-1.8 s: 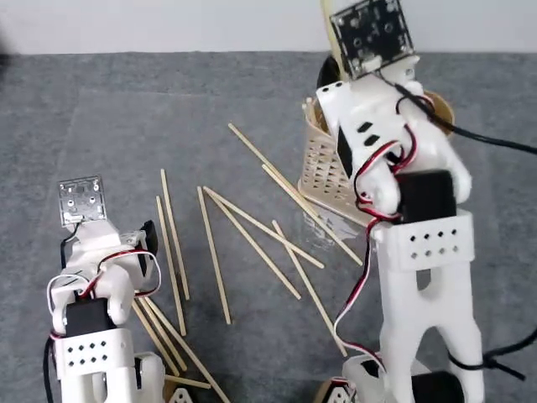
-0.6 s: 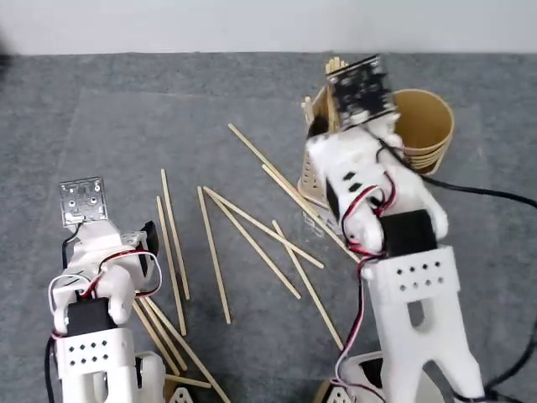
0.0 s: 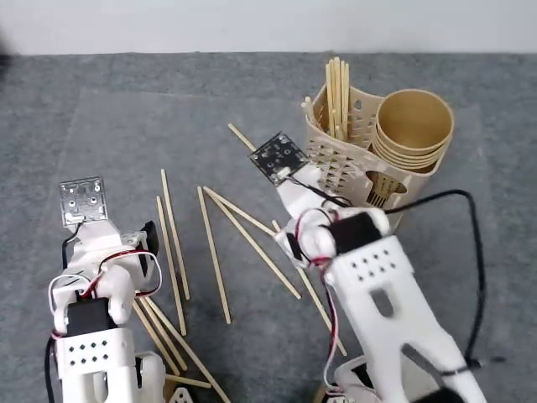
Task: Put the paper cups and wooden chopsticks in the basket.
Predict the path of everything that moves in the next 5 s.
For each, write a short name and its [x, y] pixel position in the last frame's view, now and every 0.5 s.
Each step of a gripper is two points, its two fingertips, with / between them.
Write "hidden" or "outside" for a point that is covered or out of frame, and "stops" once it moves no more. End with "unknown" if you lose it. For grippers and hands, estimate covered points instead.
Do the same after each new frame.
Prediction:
wooden chopstick: [263, 228] [263, 228] [263, 228] [263, 230] [249, 200] [220, 94] [272, 71] [324, 49] [356, 51] [343, 91] [336, 114]
wooden chopstick: [310, 288] [310, 288] [310, 288] [305, 277] [303, 257] [273, 164] [309, 138] [344, 112] [364, 108] [348, 134] [339, 149]
right gripper: [284, 239]/[315, 220] [275, 256]/[302, 237] [270, 260]/[294, 242] [274, 248]/[282, 241] [270, 228]/[279, 222] [245, 131]/[255, 124] [283, 83]/[295, 77] [322, 36]/[335, 31] [347, 21]/[364, 17] [342, 55]/[370, 49] [332, 97]/[367, 88]

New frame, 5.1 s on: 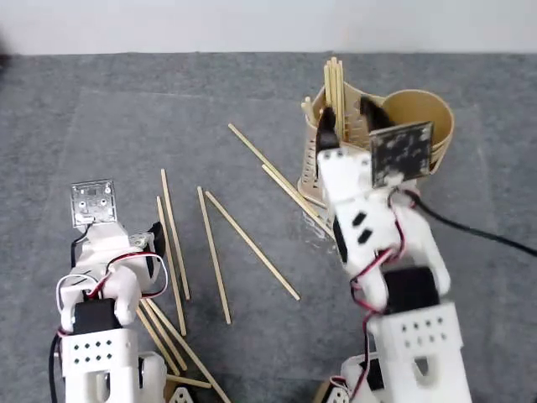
wooden chopstick: [139, 312] [139, 312] [139, 312] [139, 312] [149, 308] [149, 303] [147, 302] [144, 301] [144, 301] [143, 295] [142, 289]
wooden chopstick: [147, 307] [147, 307] [147, 307] [147, 307] [154, 304] [154, 299] [151, 297] [149, 296] [149, 296] [161, 212] [173, 129]
left gripper: [134, 231]/[159, 222] [124, 250]/[159, 249] [113, 270]/[157, 269] [117, 285]/[159, 285] [133, 272]/[148, 270] [143, 257]/[154, 256] [136, 250]/[154, 251] [130, 243]/[154, 245] [141, 254]/[154, 254] [154, 175]/[167, 174] [168, 95]/[180, 93]
right gripper: [328, 107]/[364, 97] [298, 209]/[332, 196] [297, 222]/[329, 209] [289, 228]/[320, 213] [281, 232]/[312, 217] stops

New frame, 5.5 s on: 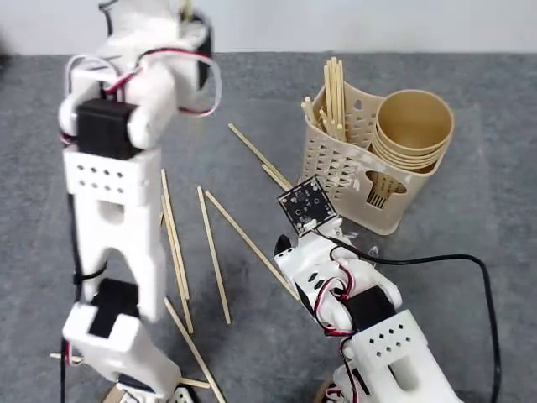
wooden chopstick: [141, 284] [141, 284] [141, 284] [141, 284] [141, 284] [141, 284] [144, 282] [154, 278] stops
wooden chopstick: [185, 46] [283, 49] [327, 91] [331, 118] stops
wooden chopstick: [176, 264] [176, 264] [176, 264] [176, 264] [176, 264] [176, 264] [174, 263] [155, 250] [159, 210] [193, 187] [215, 187]
wooden chopstick: [175, 234] [175, 234] [175, 234] [175, 234] [175, 234] [175, 234] [177, 233] [166, 220] [165, 167] [208, 94] [268, 39]
left gripper: [181, 15]/[194, 13] [278, 4]/[293, 4] [326, 13]/[353, 18] [241, 52]/[274, 53] [169, 124]/[204, 124] [151, 212]/[190, 215] [159, 224]/[190, 227] [162, 212]/[174, 214] [161, 160]/[173, 162] [205, 91]/[217, 93] [263, 17]/[275, 17]

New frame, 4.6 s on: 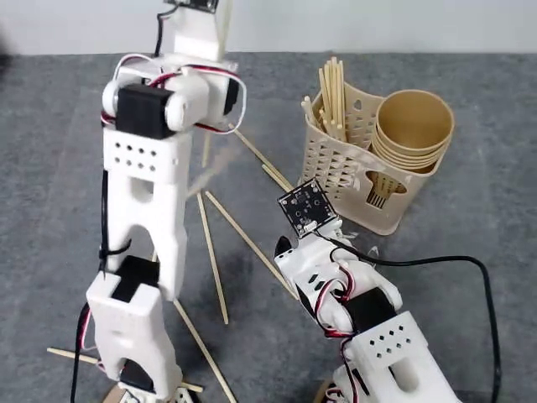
wooden chopstick: [200, 182] [219, 188] stops
wooden chopstick: [216, 80] [280, 29] [332, 55] [334, 126] stops
wooden chopstick: [253, 245] [253, 245] [253, 245] [253, 245] [253, 245] [253, 245] [253, 245] [252, 246] [251, 248] [255, 239] [296, 150]
left gripper: [213, 77]/[226, 79] [275, 2]/[287, 2] [335, 2]/[347, 2] [333, 12]/[368, 18] [206, 38]/[235, 39] [148, 101]/[176, 101] [90, 164]/[117, 162] [71, 196]/[98, 194] [78, 208]/[103, 205] [82, 216]/[107, 213] [82, 216]/[107, 213]
right gripper: [282, 236]/[312, 220] [282, 236]/[312, 220] [282, 236]/[312, 220] [282, 236]/[312, 220] [282, 236]/[312, 220] [262, 241]/[291, 223] [243, 246]/[270, 226] [239, 251]/[261, 233] [246, 256]/[260, 243] [257, 250]/[266, 242] [294, 150]/[305, 145]

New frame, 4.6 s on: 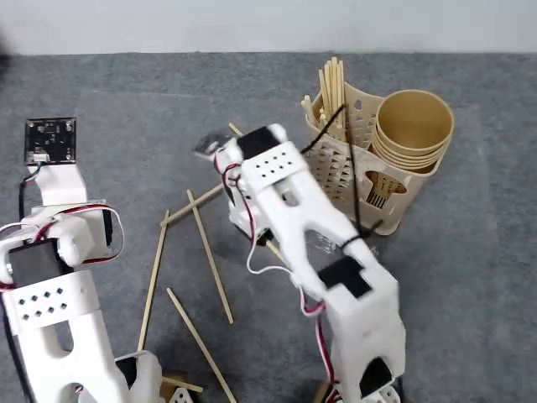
wooden chopstick: [219, 188] [219, 188] [219, 188] [219, 188] [219, 188] [219, 188] [219, 188] [219, 188] [216, 187] [200, 147] [196, 82]
wooden chopstick: [258, 233] [306, 129] [348, 47] [362, 61] [346, 111] stops
left gripper: [82, 216]/[107, 213] [82, 216]/[107, 213] [83, 216]/[108, 214] [86, 217]/[111, 216] [99, 212]/[124, 213] [134, 195]/[158, 201] [200, 178]/[222, 193] [215, 180]/[234, 196] [217, 178]/[229, 189] [199, 139]/[209, 147] [194, 64]/[206, 66]
right gripper: [261, 244]/[269, 237] [302, 127]/[314, 122] [341, 33]/[354, 31] [363, 36]/[379, 35] [365, 67]/[398, 63] [369, 158]/[406, 153] [369, 181]/[404, 175] [368, 185]/[403, 179] [371, 185]/[407, 179] [386, 191]/[422, 187] [409, 209]/[442, 207]

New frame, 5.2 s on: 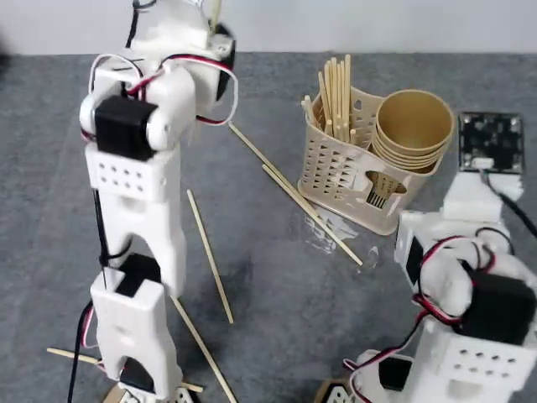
wooden chopstick: [206, 57] [284, 29] [326, 52] [347, 85] [342, 113] stops
left gripper: [207, 27]/[220, 25] [280, 0]/[294, 0] [322, 14]/[335, 14] [333, 33]/[353, 35] [254, 39]/[283, 43] [112, 17]/[129, 18] [55, 104]/[71, 104] [62, 174]/[77, 173] [85, 210]/[98, 209] [96, 220]/[110, 218] [99, 224]/[112, 223]
right gripper: [420, 220]/[449, 220] [431, 245]/[450, 248] [432, 250]/[449, 252] [433, 253]/[448, 255] [424, 249]/[440, 249] [403, 239]/[421, 234] [320, 232]/[345, 215] [277, 219]/[304, 197] [258, 204]/[285, 181] [258, 188]/[283, 168] [261, 187]/[279, 171]

